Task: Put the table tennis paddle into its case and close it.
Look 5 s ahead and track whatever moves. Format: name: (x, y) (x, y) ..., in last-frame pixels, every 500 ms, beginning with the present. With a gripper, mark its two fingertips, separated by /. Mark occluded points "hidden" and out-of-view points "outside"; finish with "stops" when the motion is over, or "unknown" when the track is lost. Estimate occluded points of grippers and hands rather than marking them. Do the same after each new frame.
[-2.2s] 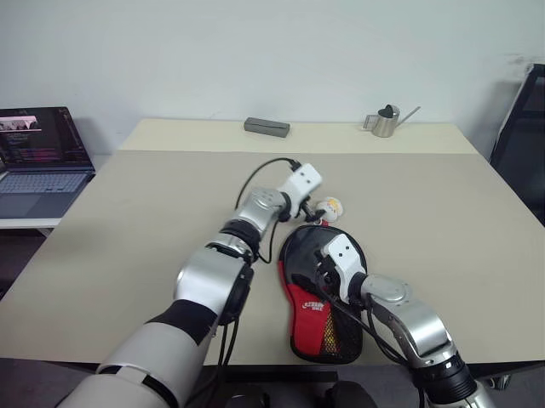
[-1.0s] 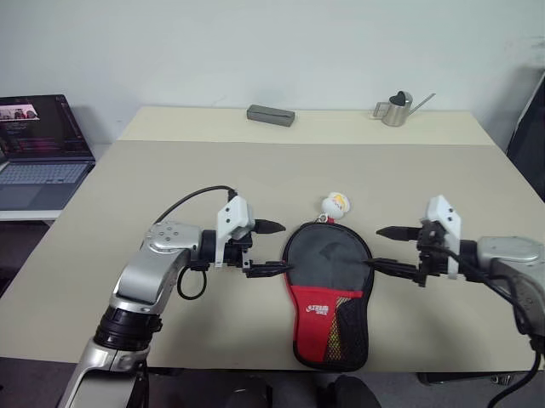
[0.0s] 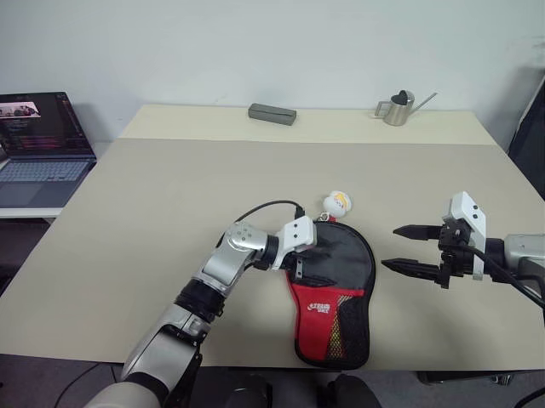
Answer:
white plush zipper charm: (337, 204) (339, 204) (339, 206) (335, 206) (332, 207) (330, 206) (327, 204) (334, 202) (358, 208) (390, 228) (410, 259)
left gripper: (330, 247)/(337, 283) (337, 253)/(342, 289) (342, 255)/(347, 291) (340, 251)/(345, 285) (339, 250)/(344, 283) (338, 250)/(343, 284) (337, 251)/(342, 284) (336, 253)/(342, 286) (336, 254)/(342, 287) (338, 256)/(346, 289) (343, 257)/(350, 292)
right gripper: (393, 231)/(381, 262) (389, 228)/(376, 259) (378, 212)/(364, 241) (361, 190)/(342, 212) (343, 187)/(322, 201) (331, 195)/(314, 209) (327, 199)/(316, 210) (336, 198)/(327, 208) (360, 206)/(350, 216) (393, 225)/(384, 236) (415, 254)/(404, 266)

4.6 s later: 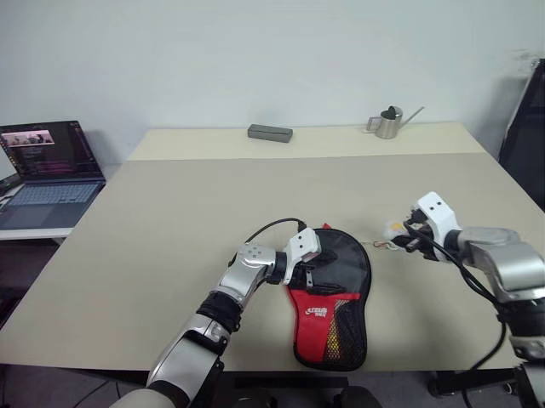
white plush zipper charm: (396, 233) (413, 266) (416, 296) (416, 322) (401, 337) (393, 360) (399, 400) (381, 406) (371, 406) hidden (361, 399)
red and black paddle case: (330, 298) (335, 299) (339, 302) (342, 306) (342, 307) (342, 307) (345, 309) (347, 311) (350, 314) (350, 310) (347, 308)
left gripper: (338, 257)/(347, 290) (344, 258)/(351, 292) (348, 260)/(354, 295) (353, 264)/(358, 299) (353, 265)/(358, 300) (354, 265)/(359, 300) (358, 267)/(362, 302) (361, 269)/(364, 304) (364, 270)/(367, 307) (363, 268)/(369, 303) (342, 259)/(349, 296)
right gripper: (400, 229)/(391, 241) (418, 261)/(408, 273) (423, 291)/(414, 306) (426, 318)/(417, 335) (410, 332)/(403, 351) (403, 350)/(398, 373) (409, 392)/(403, 406) (391, 405)/(383, 406) (383, 406)/(375, 406) (367, 399)/(361, 406) (364, 347)/(363, 357)

